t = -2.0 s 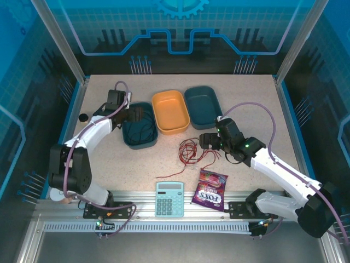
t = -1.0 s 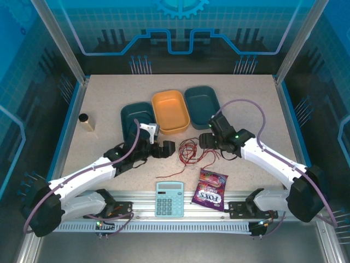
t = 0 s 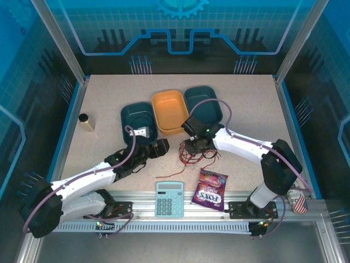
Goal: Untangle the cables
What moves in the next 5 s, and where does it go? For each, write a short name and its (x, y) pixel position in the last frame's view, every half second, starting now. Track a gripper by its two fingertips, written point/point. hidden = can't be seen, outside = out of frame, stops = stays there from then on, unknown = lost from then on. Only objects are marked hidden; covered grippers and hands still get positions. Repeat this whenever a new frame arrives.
black cable: (189, 146) (189, 143) (189, 140) (190, 137) (190, 136) (190, 135) (192, 136) (195, 138) (195, 139) (194, 142) (192, 129)
thin white cable: (192, 158) (192, 157) (192, 156) (191, 155) (191, 155) (191, 154) (191, 153) (191, 153) (191, 153) (191, 153) (189, 150)
robot's left gripper: (149, 146)/(166, 142) (149, 146)/(166, 142) (151, 145)/(168, 142) (165, 136)/(179, 139) (176, 132)/(185, 135) (184, 133)/(187, 134) (191, 131)/(191, 131) (193, 132)/(193, 132) (192, 135)/(192, 135) (190, 134)/(190, 134) (192, 122)/(192, 122)
robot's right gripper: (191, 150)/(195, 148) (193, 149)/(194, 148) (195, 138)/(197, 137) (196, 130)/(197, 130) (192, 128)/(193, 127) (193, 129)/(194, 128) (202, 130)/(206, 129) (207, 128)/(219, 126) (212, 126)/(230, 125) (200, 132)/(218, 134) (199, 136)/(216, 139)

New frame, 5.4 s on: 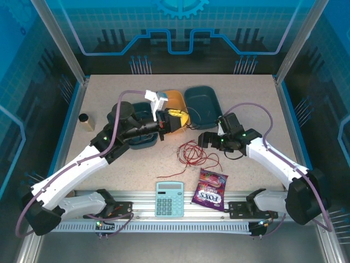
black cable: (191, 119) (168, 114) (145, 108) (141, 114) (142, 119) stops
robot's left gripper: (187, 116)/(188, 116) (153, 97)/(153, 97) (139, 102)/(139, 102) (137, 110)/(137, 110) (139, 114)/(139, 114) (136, 119)/(137, 118) (129, 120)/(135, 117) (125, 117)/(135, 112) (144, 124)/(149, 122) (135, 130)/(138, 129) (129, 122)/(138, 117)
robot's right gripper: (201, 142)/(218, 145) (203, 140)/(221, 143) (204, 139)/(221, 143) (205, 138)/(222, 142) (205, 139)/(223, 142) (206, 138)/(223, 142) (206, 138)/(223, 142) (205, 138)/(223, 142) (205, 137)/(222, 141) (204, 145)/(220, 146) (201, 141)/(212, 140)

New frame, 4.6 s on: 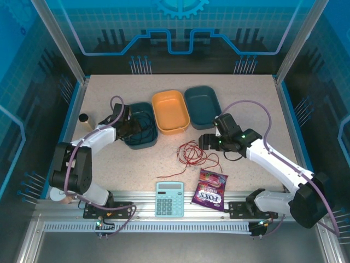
short red cable: (195, 152) (195, 152) (195, 152) (195, 152) (195, 151) (202, 148) (208, 145) (220, 140) (231, 134) (225, 131) (220, 132)
long red cable: (191, 158) (191, 158) (191, 158) (191, 158) (191, 158) (196, 156) (201, 153) (211, 150) (223, 147) (223, 145) (215, 151)
thin white cable: (186, 148) (186, 148) (186, 148) (186, 148) (186, 148) (189, 147) (192, 146) (203, 143) (218, 140) (220, 141) (215, 146)
robot's left gripper: (134, 130)/(139, 128) (126, 121)/(137, 115) (120, 129)/(136, 121) (119, 129)/(134, 122) (120, 129)/(135, 122) (122, 129)/(137, 122) (125, 129)/(139, 123) (136, 128)/(151, 124) (145, 125)/(160, 124) (189, 120)/(200, 126) (224, 122)/(229, 130)
robot's right gripper: (202, 143)/(218, 144) (201, 142)/(211, 141) (199, 145)/(209, 143) (197, 143)/(206, 141) (192, 136)/(202, 133) (197, 143)/(205, 141) (218, 134)/(219, 133) (251, 112)/(252, 113) (257, 97)/(259, 97) (229, 100)/(230, 100) (226, 99)/(227, 99)

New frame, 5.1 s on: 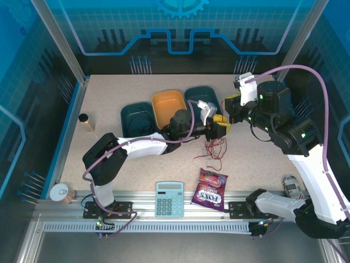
short red cable: (219, 132) (213, 126) (207, 121) (206, 118) (195, 115) (179, 114) (165, 112) (169, 103) (177, 93) (175, 94) (176, 102)
long red cable: (213, 152) (211, 151) (208, 151) (209, 153) (212, 153) (213, 152) (215, 152) (218, 152) (221, 153) stops
thin white cable: (213, 147) (211, 144) (209, 140) (209, 138) (207, 133) (208, 129) (216, 137) (224, 144) (224, 145) stops
robot's left gripper: (227, 121)/(231, 126) (226, 117)/(227, 117) (222, 110)/(222, 110) (219, 108)/(220, 109) (211, 102)/(211, 102) (197, 98)/(197, 98) (170, 91)/(171, 92) (177, 81)/(178, 81) (179, 77)/(179, 77) (177, 77)/(177, 77) (179, 93)/(180, 93)
robot's right gripper: (226, 99)/(227, 99) (228, 112)/(251, 107) (217, 133)/(236, 128) (208, 137)/(218, 135) (219, 137)/(224, 137) (225, 141)/(226, 141) (239, 147)/(239, 147) (247, 145)/(248, 145) (253, 140)/(255, 140) (251, 141)/(253, 142) (249, 141)/(251, 142)

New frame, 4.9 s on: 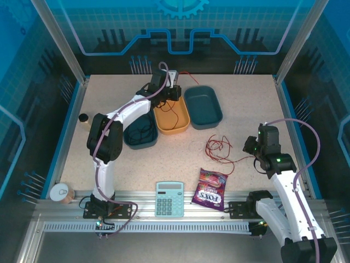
short red cable: (176, 101) (174, 106) (173, 108) (173, 109) stops
robot's left gripper: (179, 91)/(179, 91) (175, 101)/(176, 100) (172, 102)/(173, 102) (170, 104)/(175, 102) (175, 91)/(182, 89) (180, 79)/(187, 82) (178, 84)/(184, 88) (179, 86)/(185, 90) (180, 88)/(184, 90) (181, 88)/(183, 89) (181, 87)/(182, 87)

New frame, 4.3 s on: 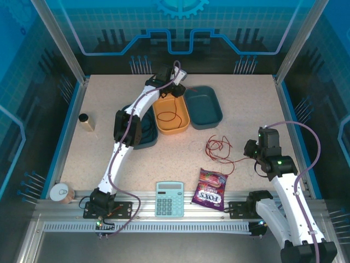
robot's left gripper: (180, 89)/(183, 90) (182, 87)/(182, 87) (179, 84)/(179, 84) (168, 97)/(168, 97) (168, 112)/(168, 112) (164, 112)/(171, 113) (166, 100)/(174, 101) (167, 97)/(174, 98) (168, 101)/(175, 102) (169, 104)/(169, 104) (165, 105)/(166, 105)
robot's right gripper: (249, 145)/(252, 146) (249, 145)/(252, 146) (249, 145)/(252, 146) (249, 144)/(253, 146) (248, 145)/(251, 146) (243, 146)/(247, 148) (236, 146)/(241, 147) (238, 144)/(243, 146) stops

